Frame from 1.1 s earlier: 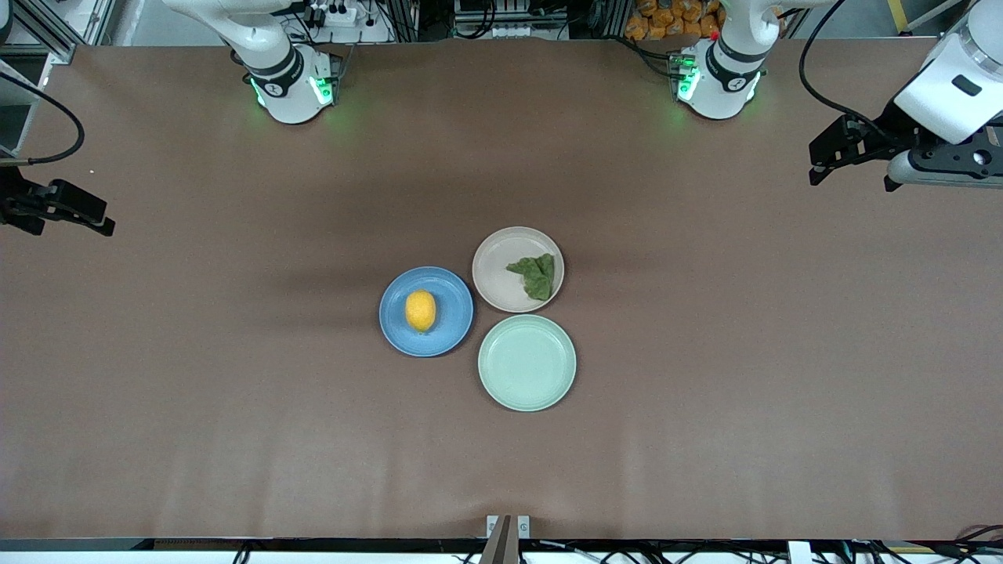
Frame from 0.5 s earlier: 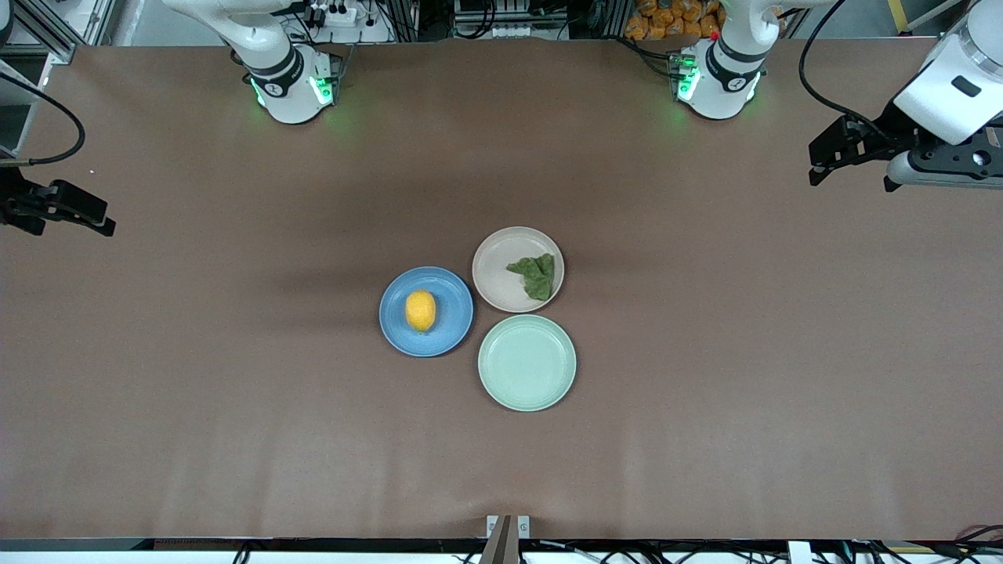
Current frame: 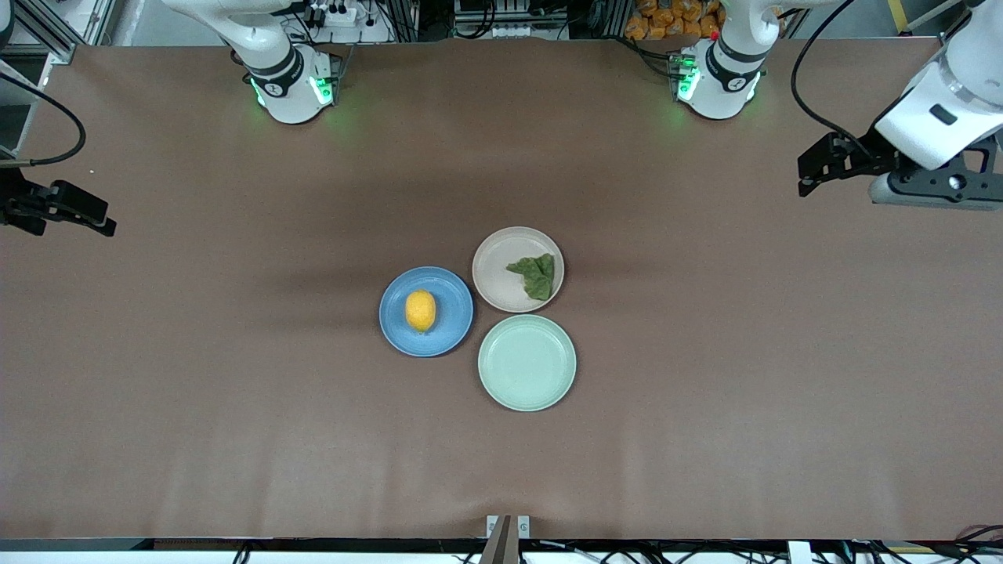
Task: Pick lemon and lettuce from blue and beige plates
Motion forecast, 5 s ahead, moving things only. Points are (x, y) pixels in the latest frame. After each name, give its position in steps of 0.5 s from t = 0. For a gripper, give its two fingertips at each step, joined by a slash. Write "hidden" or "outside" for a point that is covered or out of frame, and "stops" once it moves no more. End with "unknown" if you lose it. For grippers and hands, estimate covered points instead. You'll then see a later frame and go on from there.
robot's left gripper: (803, 193)/(870, 198) (749, 227)/(812, 231) (677, 249)/(735, 248) (611, 262)/(663, 256) (536, 267)/(582, 260) (514, 268)/(555, 264) (509, 269)/(549, 265) (511, 276)/(551, 272) (508, 278)/(547, 272) (519, 278)/(530, 276) (524, 275)/(526, 275)
robot's right gripper: (47, 229)/(111, 230) (52, 231)/(115, 231) (55, 232)/(118, 232) (57, 233)/(120, 233) (62, 236)/(124, 236) (133, 281)/(191, 283) (250, 322)/(300, 329) (335, 338)/(378, 349) (380, 324)/(420, 334) (400, 312)/(439, 322) (410, 307)/(439, 313)

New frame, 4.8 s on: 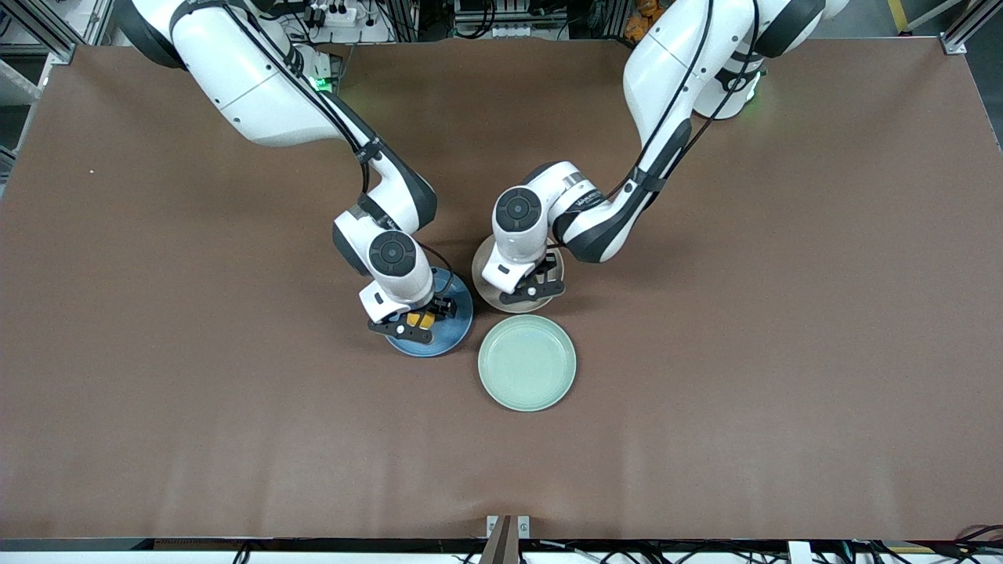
yellow lemon: (420, 310) (415, 310) (362, 309) (278, 309) (225, 307) (218, 306) (238, 309) stops
green lettuce leaf: hidden hidden hidden (716, 349) (709, 354) (700, 362) stops
robot's left gripper: (523, 278)/(525, 277) (530, 274)/(532, 273) (592, 314)/(594, 313) (684, 348)/(686, 347) (721, 355)/(739, 353) (701, 324)/(744, 317) (703, 290)/(748, 283) (721, 279)/(772, 272) (769, 253)/(831, 251) (783, 216)/(849, 221) (800, 197)/(867, 203)
robot's right gripper: (405, 306)/(442, 315) (406, 305)/(431, 311) (351, 294)/(380, 299) (262, 297)/(293, 299) (208, 305)/(238, 303) (208, 300)/(236, 297) (231, 308)/(257, 305) (224, 312)/(263, 308) (183, 310)/(229, 307) (153, 319)/(203, 317) (100, 292)/(157, 291)

